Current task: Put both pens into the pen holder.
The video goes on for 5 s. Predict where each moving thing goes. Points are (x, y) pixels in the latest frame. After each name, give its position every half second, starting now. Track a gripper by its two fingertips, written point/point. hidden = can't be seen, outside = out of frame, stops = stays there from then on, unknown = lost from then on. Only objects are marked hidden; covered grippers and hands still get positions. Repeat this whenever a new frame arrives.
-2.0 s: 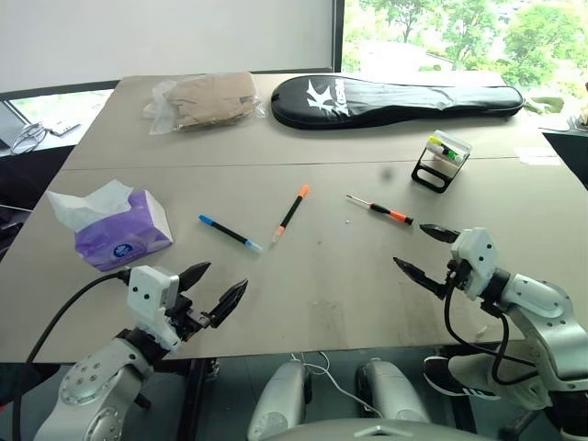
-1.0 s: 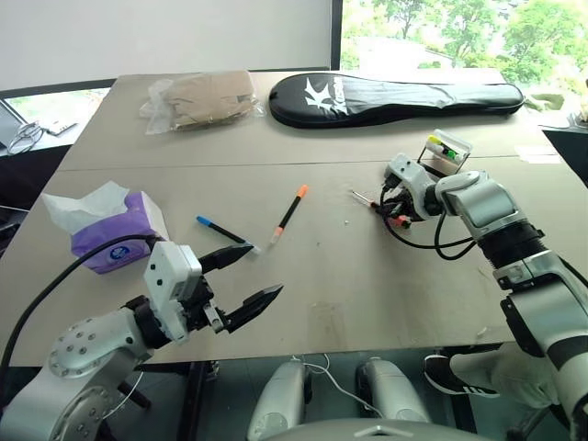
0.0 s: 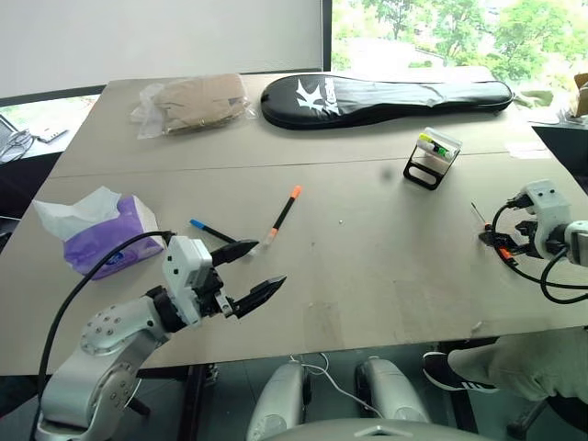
orange and black screwdriver: (496, 236) (508, 242) hidden hidden (502, 239) (506, 242) stops
orange and black pen: (283, 215) (294, 213) (291, 214) (310, 217) (331, 217) (377, 198) (442, 142) (460, 117) (462, 119) (460, 122) (458, 125)
blue and black pen: (222, 237) (235, 232) (231, 233) stops
clear pen holder with black frame: (433, 159) (449, 163) (444, 161) (446, 162) (440, 160) (443, 161) (445, 159) (449, 157) stops
left gripper: (259, 242)/(287, 277) (237, 229)/(271, 250) (274, 210)/(303, 225) (309, 215)/(317, 220) (329, 219)/(332, 224) (329, 212)/(337, 222) (320, 189)/(334, 206) stops
right gripper: (485, 232)/(479, 236) (403, 203)/(383, 226) (403, 209)/(379, 244) (407, 208)/(379, 233) (363, 200)/(346, 206) (373, 174)/(370, 177) (440, 121)/(436, 125) (458, 96)/(454, 100) (460, 99)/(456, 103) (458, 103)/(454, 106) (457, 107)/(452, 110)

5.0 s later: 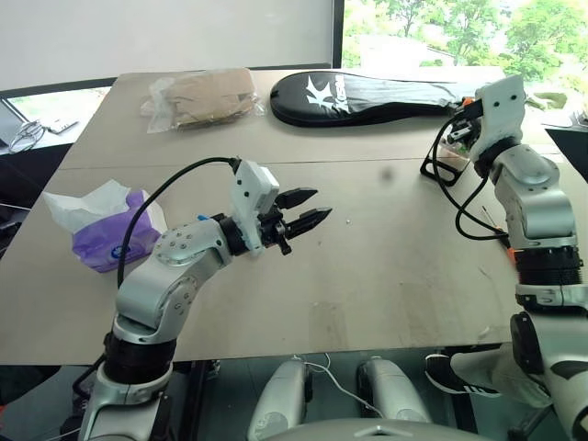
orange and black pen: (458, 125) (449, 145) (445, 153) (448, 156) (448, 156) stops
blue and black pen: (230, 233) (231, 233) (232, 233) (236, 231) (266, 216) (313, 191) (362, 165) (416, 138) (461, 116) (466, 117) (467, 120)
left gripper: (318, 190)/(333, 209) (280, 194)/(302, 206) (229, 201)/(259, 205) (219, 220)/(250, 207) (257, 209)/(275, 203) (318, 178)/(322, 186) (321, 173)/(330, 186) (316, 172)/(332, 191) (315, 171)/(333, 193) stops
right gripper: (457, 107)/(452, 110) (434, 146)/(415, 169) (404, 194)/(387, 237) (393, 216)/(385, 270) (373, 199)/(361, 241) (341, 164)/(317, 183) (373, 133)/(356, 142) (424, 113)/(416, 119) (465, 93)/(461, 97) stops

